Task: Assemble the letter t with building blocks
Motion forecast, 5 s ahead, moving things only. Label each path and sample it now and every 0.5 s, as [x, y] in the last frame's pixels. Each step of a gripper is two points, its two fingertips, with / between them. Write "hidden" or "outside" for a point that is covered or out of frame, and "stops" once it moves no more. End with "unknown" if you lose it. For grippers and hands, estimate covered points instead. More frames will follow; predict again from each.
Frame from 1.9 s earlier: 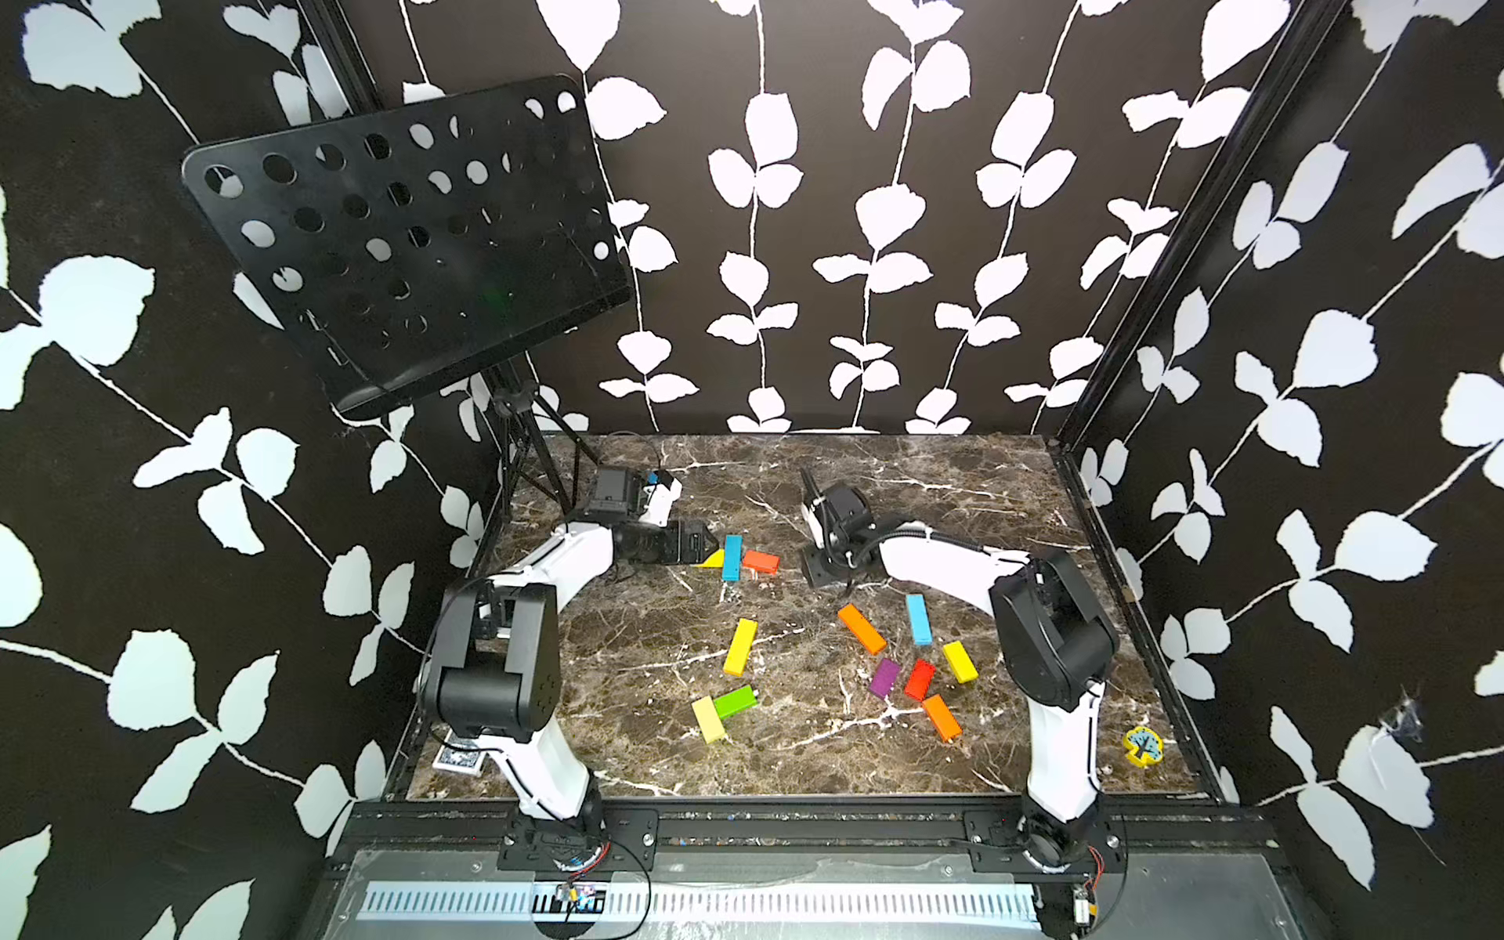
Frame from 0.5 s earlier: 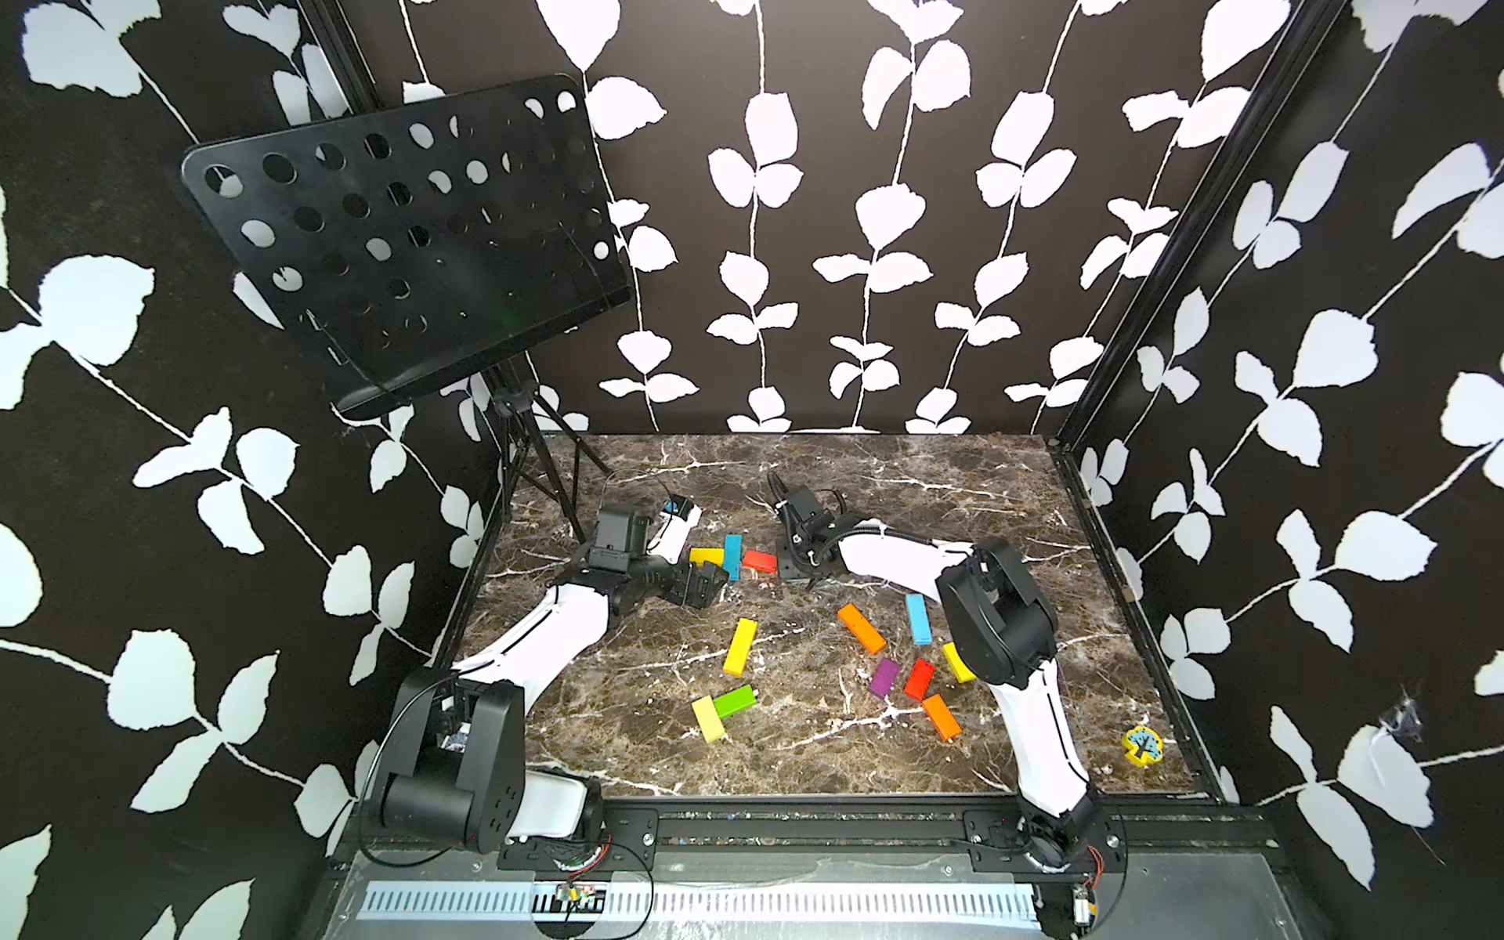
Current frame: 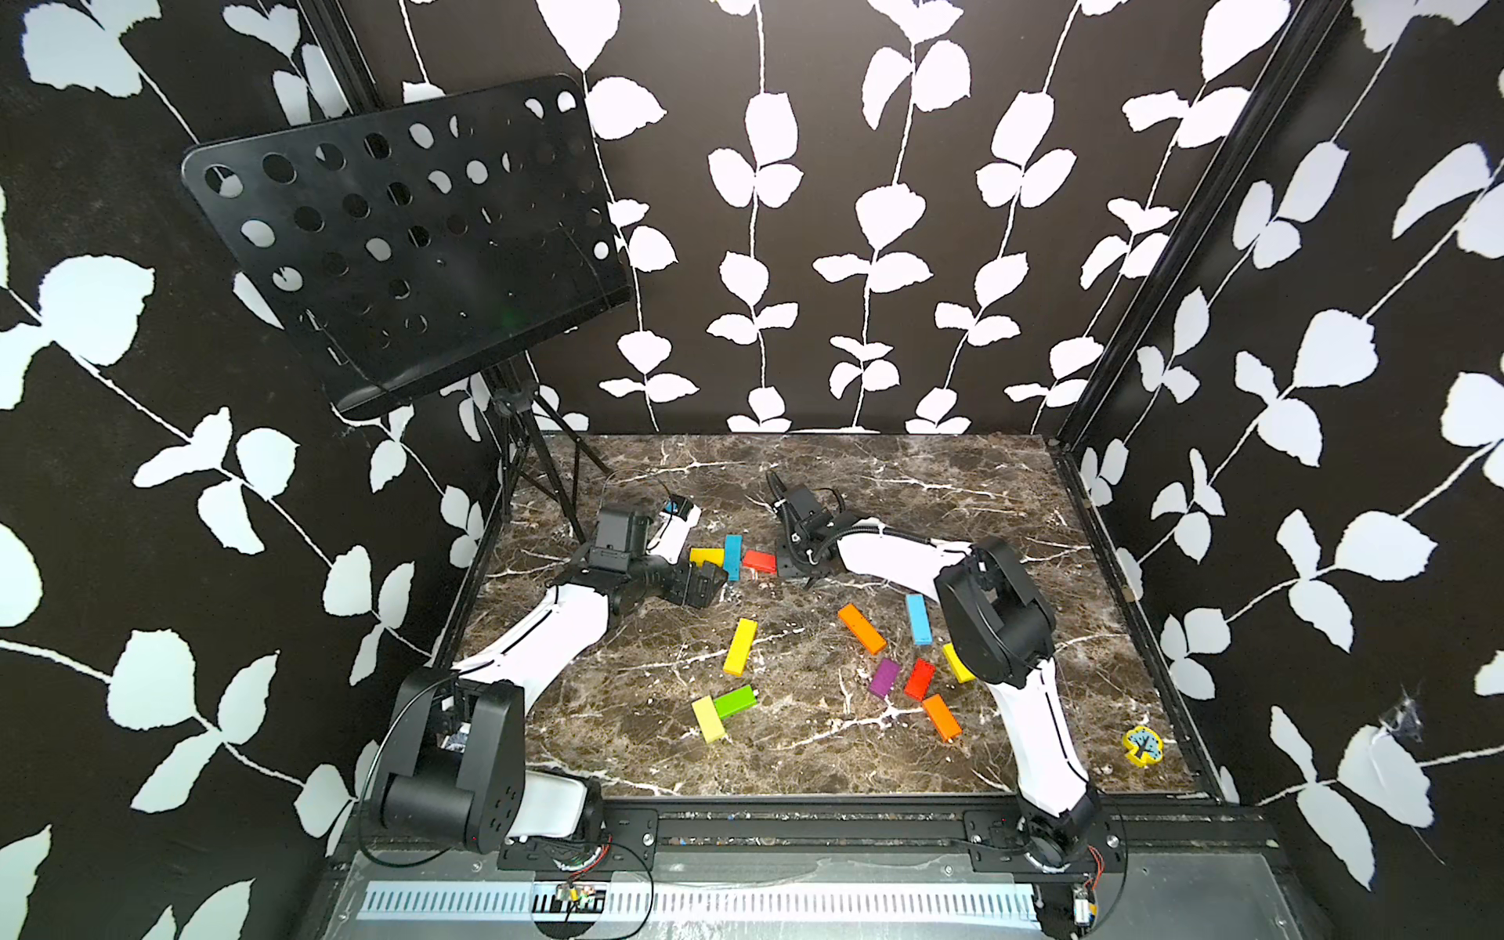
robot's left gripper: [682, 561]/[726, 577] [682, 561]/[726, 577] [681, 561]/[726, 577] [681, 561]/[726, 577] [681, 562]/[725, 578] [678, 567]/[723, 582] [685, 576]/[728, 590] [711, 639]/[745, 651] [695, 707]/[721, 710] [694, 726]/[722, 728] [692, 727]/[721, 730]
robot's right gripper: [780, 563]/[804, 563] [779, 560]/[804, 560] [778, 560]/[803, 560] [775, 559]/[801, 559] [774, 559]/[799, 559] [775, 560]/[803, 560] [795, 576]/[825, 573] [777, 630]/[816, 615] [795, 693]/[836, 672] [770, 729]/[820, 696] [780, 741]/[829, 706]

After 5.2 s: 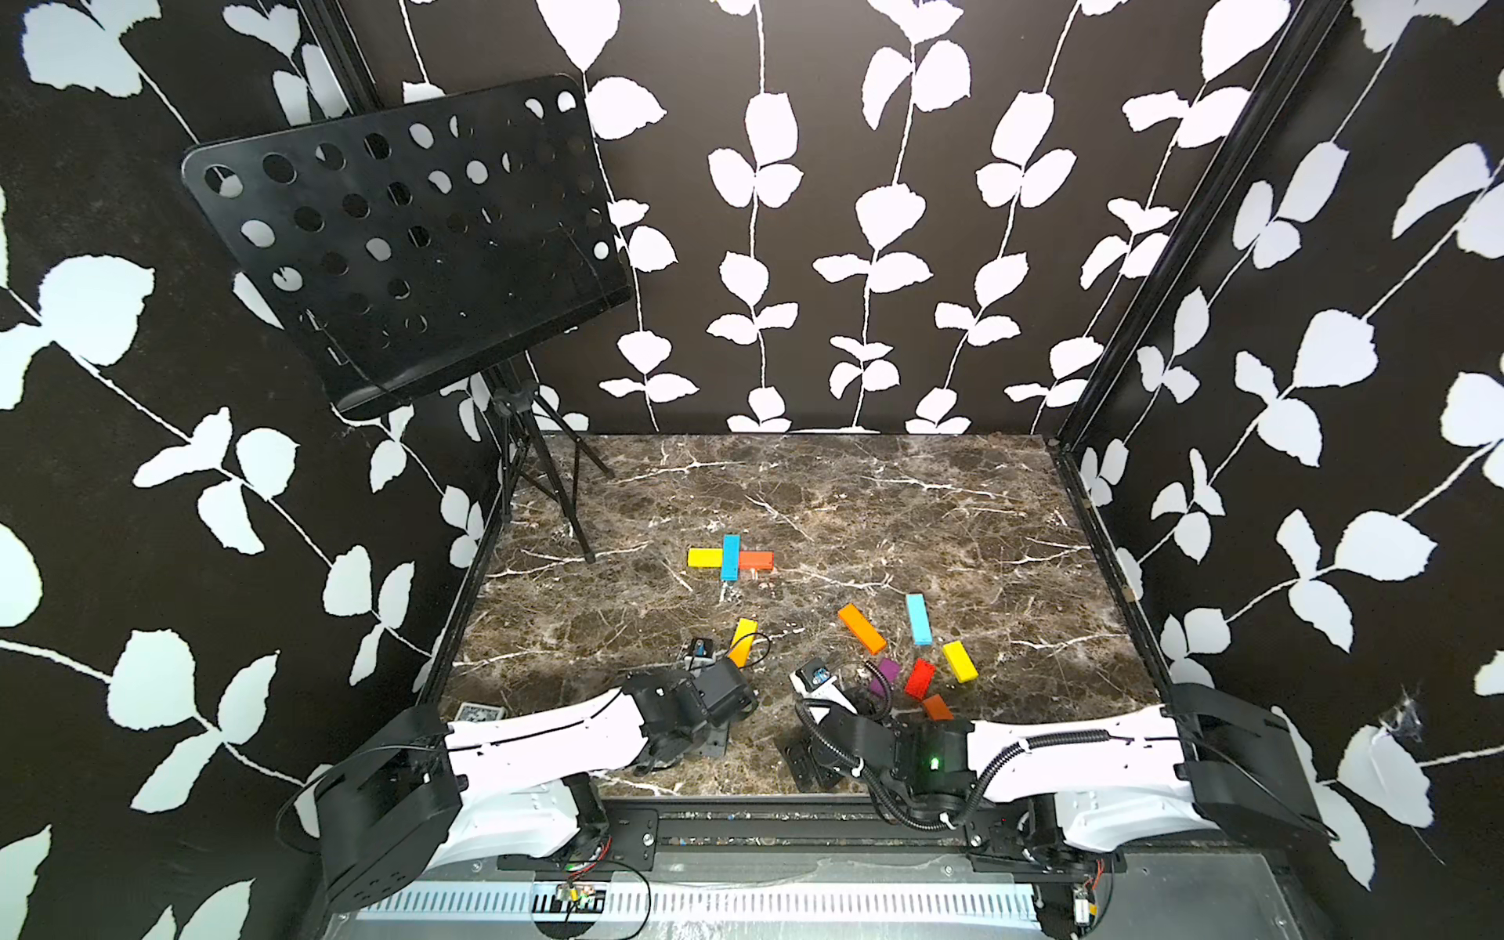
robot's left gripper: [689, 725]/[718, 728] [677, 717]/[708, 719] [679, 715]/[710, 716] [687, 717]/[706, 717] [681, 696]/[697, 695] [707, 627]/[722, 628] [716, 618]/[731, 619] [716, 612]/[731, 613] [734, 626]/[748, 626] stops
robot's right gripper: [777, 743]/[826, 707] [770, 747]/[818, 710] [767, 747]/[815, 709] [758, 752]/[804, 712] [767, 700]/[813, 664] [783, 617]/[829, 597] [792, 608]/[834, 594] stops

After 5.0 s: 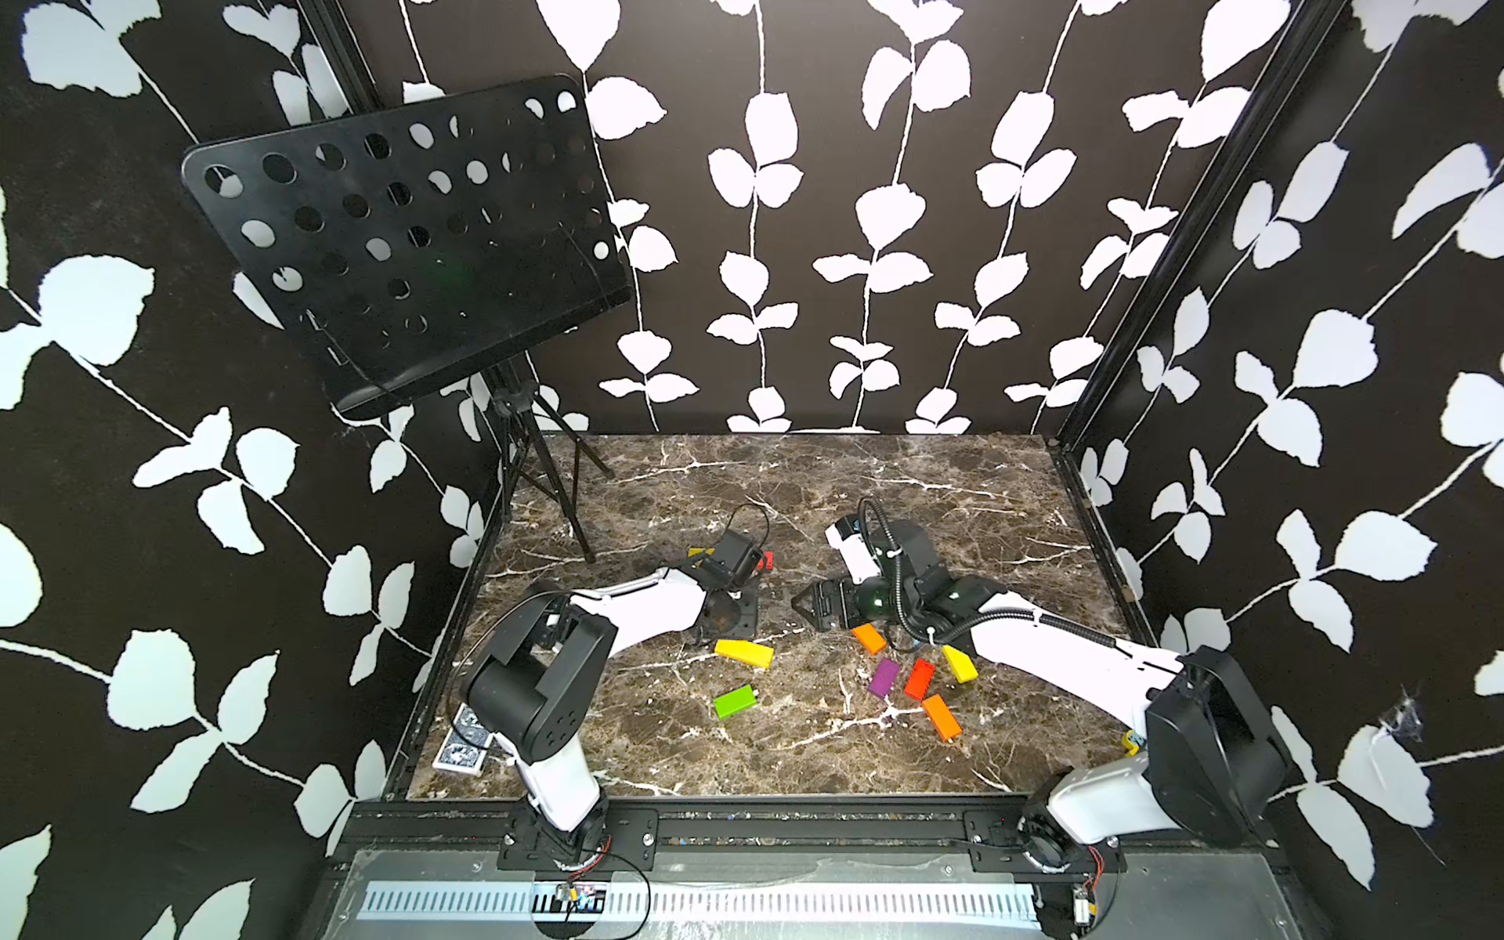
robot's left gripper: [731, 628]/[745, 628] [730, 631]/[744, 631] [723, 616]/[737, 616] [719, 612]/[733, 612] [720, 608]/[734, 608] stops

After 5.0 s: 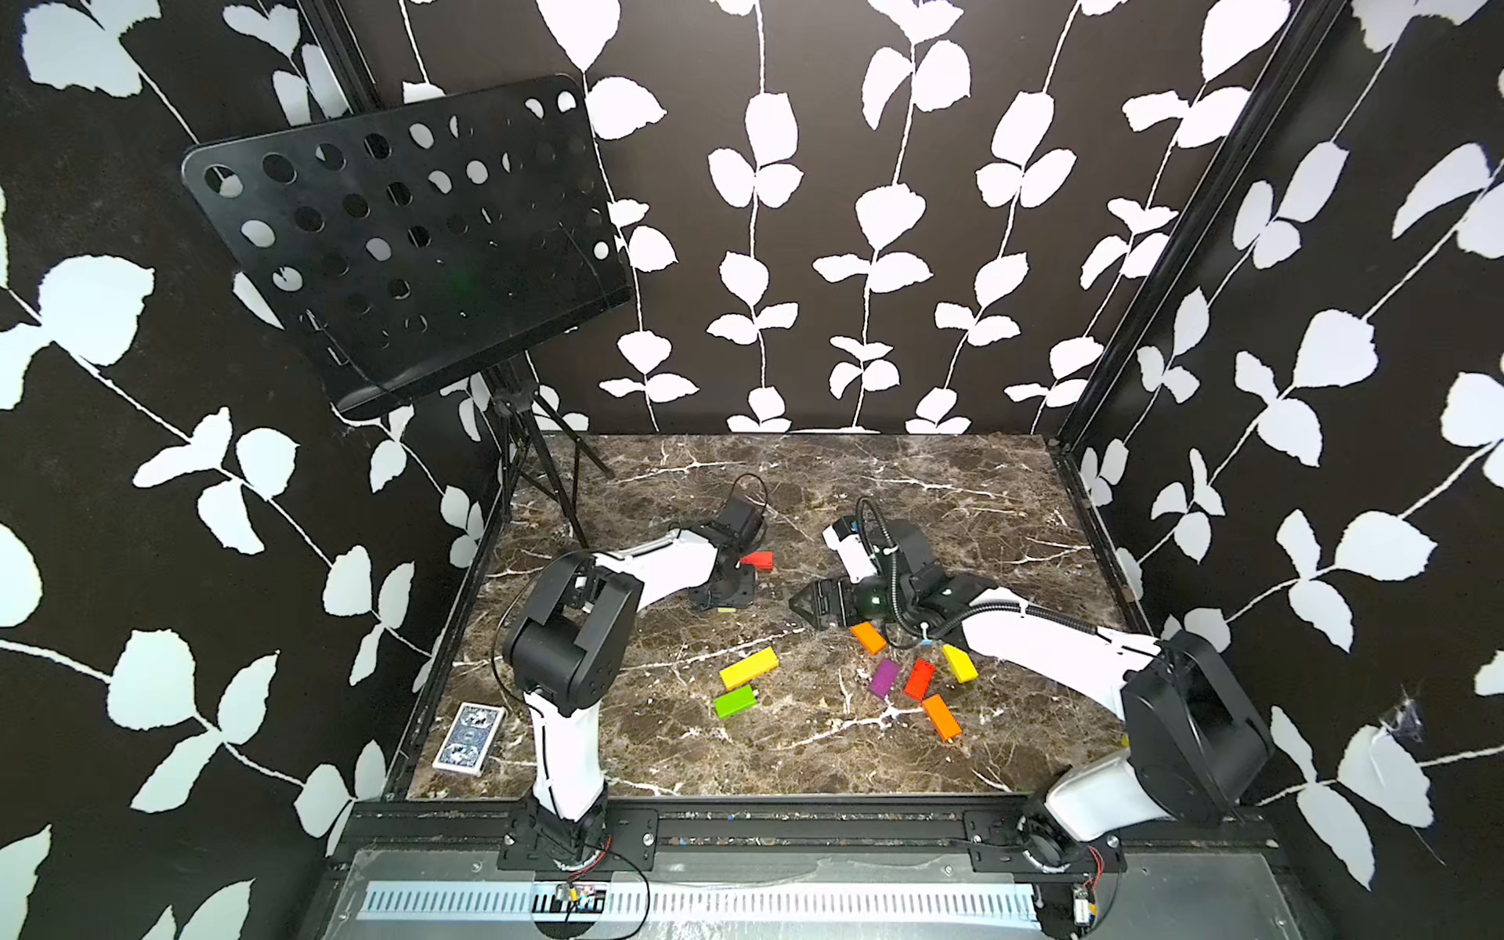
robot's left gripper: [719, 599]/[739, 599] [719, 597]/[741, 598] [719, 595]/[741, 596] [719, 594]/[743, 595] [716, 594]/[739, 595] [716, 594]/[738, 594] [716, 594]/[737, 595] [716, 594]/[738, 594] [702, 594]/[753, 596] [701, 582]/[757, 585] [691, 636]/[750, 650]
robot's right gripper: [792, 605]/[830, 597] [792, 605]/[830, 596] [791, 605]/[830, 596] [792, 605]/[830, 596] [793, 609]/[831, 600] [792, 608]/[831, 600] [792, 607]/[830, 599] [792, 607]/[830, 599] [792, 607]/[829, 599] [798, 620]/[837, 608] [803, 667]/[848, 653]

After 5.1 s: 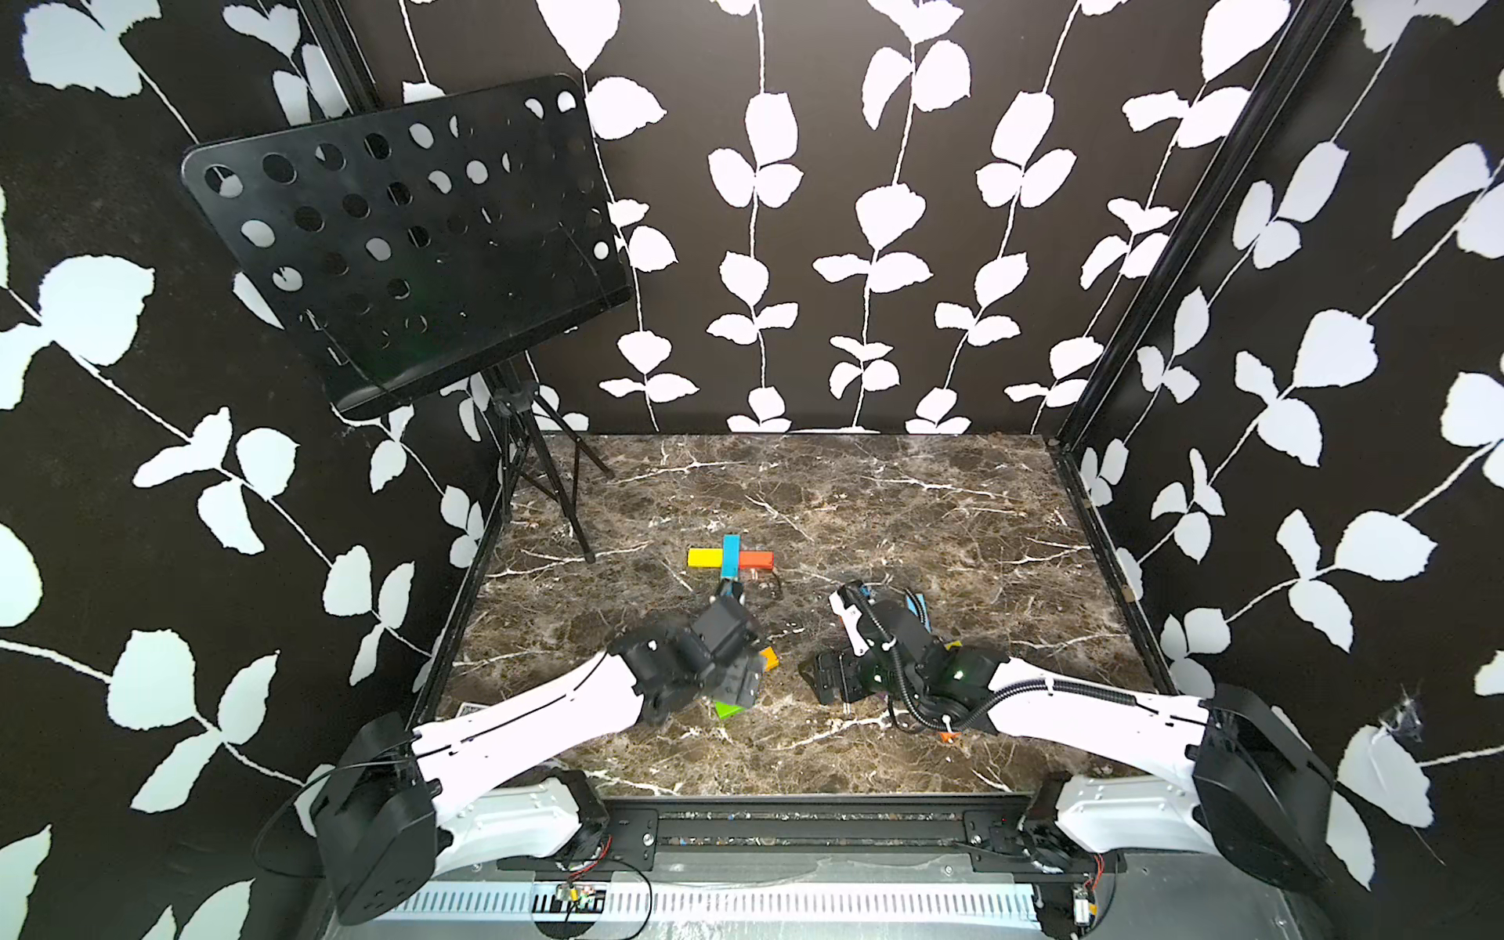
robot's left gripper: [695, 652]/[752, 671] [721, 683]/[764, 713] [726, 693]/[759, 721] [722, 691]/[756, 719] [725, 697]/[754, 721] [737, 707]/[749, 717] [738, 697]/[751, 707] [714, 646]/[730, 650] stops
robot's right gripper: [801, 670]/[847, 655] [818, 692]/[862, 677] [828, 686]/[874, 675] [821, 681]/[863, 669] [821, 667]/[865, 654] [828, 656]/[880, 644] [827, 652]/[884, 639] [823, 632]/[877, 622] [823, 632]/[873, 622] [817, 626]/[866, 617] [815, 622]/[863, 615]

